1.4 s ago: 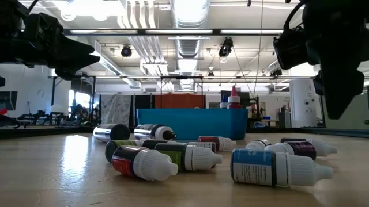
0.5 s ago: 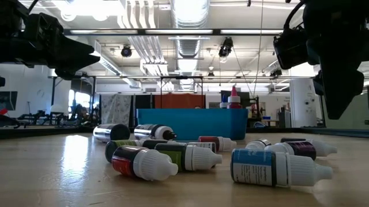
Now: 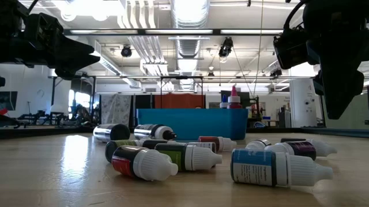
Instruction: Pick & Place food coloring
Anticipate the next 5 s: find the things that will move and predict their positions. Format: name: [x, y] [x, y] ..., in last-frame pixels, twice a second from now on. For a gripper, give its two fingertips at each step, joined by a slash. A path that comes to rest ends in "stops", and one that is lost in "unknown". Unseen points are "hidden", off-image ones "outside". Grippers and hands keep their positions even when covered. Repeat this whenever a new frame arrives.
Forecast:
robot's right gripper: [332, 102]/[334, 118] [332, 102]/[334, 118] [311, 97]/[325, 115] [305, 94]/[321, 112] [260, 71]/[274, 95] [260, 65]/[272, 91] [323, 98]/[325, 124] [334, 115]/[344, 124] [325, 156]/[336, 149] [317, 158]/[322, 153] [314, 155]/[313, 152]

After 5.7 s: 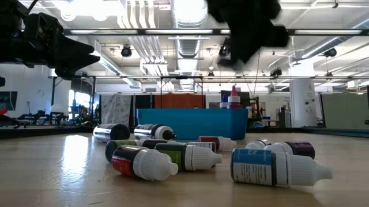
large purple food coloring bottle: [111, 133] [111, 133] [111, 133] [111, 133] [111, 133] [111, 133] [111, 133] [111, 133] [112, 133] [111, 132] [113, 119]
robot's left gripper: [95, 67]/[91, 61] [95, 67]/[91, 61] [95, 65]/[92, 63] [95, 69]/[95, 56] [95, 59]/[95, 44] [92, 96]/[95, 85] [105, 80]/[98, 73] [115, 116]/[102, 121] [115, 130]/[101, 134] [111, 140]/[96, 144] [93, 135]/[87, 136]
robot's right gripper: [235, 67]/[239, 70] [205, 58]/[212, 62] [205, 58]/[219, 64] [212, 61]/[224, 67] [212, 61]/[224, 67] [249, 63]/[259, 68] [285, 66]/[286, 67] [309, 73]/[307, 70] [319, 77]/[319, 75] stops

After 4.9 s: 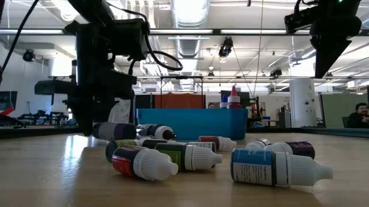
large purple food coloring bottle: [112, 131] [120, 72] [138, 67] [145, 84] [148, 94] [151, 101] [151, 107] [153, 109] [158, 110] [160, 110] [162, 111]
robot's left gripper: [103, 140]/[96, 141] [74, 80]/[72, 73] [127, 66]/[131, 61] [131, 80]/[136, 75] [128, 93]/[134, 89] [139, 95]/[146, 92] [136, 96]/[147, 91] [137, 100]/[148, 95] [142, 98]/[153, 92] [153, 90]/[161, 82] [143, 69]/[139, 62]
robot's right gripper: [318, 78]/[318, 76] [317, 78]/[318, 76] [314, 78]/[315, 76] [310, 78]/[313, 76] [306, 77]/[309, 75] [300, 76]/[307, 74] [299, 75]/[305, 74] [299, 76]/[305, 74] [299, 76]/[305, 74] [300, 76]/[307, 75] [297, 76]/[302, 75]

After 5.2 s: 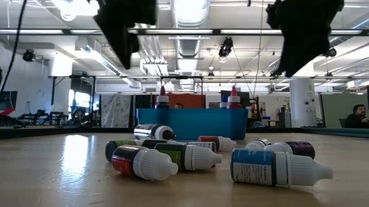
large black food coloring bottle: [155, 133] [155, 133] [155, 133] [155, 133] [155, 133] [155, 132] [233, 93] [341, 104] hidden hidden hidden
robot's left gripper: [129, 70]/[126, 63] [105, 66]/[107, 60] [98, 67]/[101, 58] [93, 62]/[95, 52] [92, 62]/[94, 52] [93, 63]/[94, 53] [93, 63]/[95, 53] [99, 62]/[101, 53] [103, 57]/[106, 47] [107, 53]/[109, 43] [107, 53]/[109, 43]
robot's right gripper: [281, 73]/[287, 77] [237, 100]/[249, 105] [170, 111]/[190, 115] [151, 125]/[175, 129] [159, 135]/[177, 136] [162, 136]/[172, 137] [253, 79]/[258, 82] [363, 57]/[363, 64] outside outside outside

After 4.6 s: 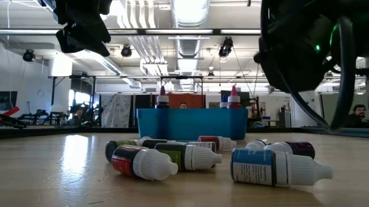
robot's right gripper: outside outside outside outside outside outside outside outside outside outside [256, 32]/[265, 36]

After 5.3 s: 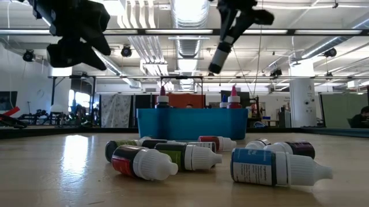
large black food coloring bottle: [222, 53] [228, 79] [225, 92] [221, 105] [219, 113] stops
robot's left gripper: [106, 66]/[111, 55] [91, 97]/[95, 89] [66, 134]/[70, 131] [56, 150]/[59, 148] [93, 122]/[100, 115] [122, 87]/[126, 77] [135, 59]/[140, 47] [142, 76]/[150, 63] [156, 117]/[171, 105] [148, 119]/[168, 113] [149, 145]/[170, 141]
robot's right gripper: [224, 40]/[231, 43] [229, 68]/[234, 71] [222, 98]/[228, 99] [221, 97]/[229, 98] [222, 79]/[232, 83] [255, 73]/[263, 79] [280, 103]/[296, 107] [293, 90]/[312, 100] [329, 99]/[347, 105] [356, 114]/[355, 113] [362, 129]/[361, 125]

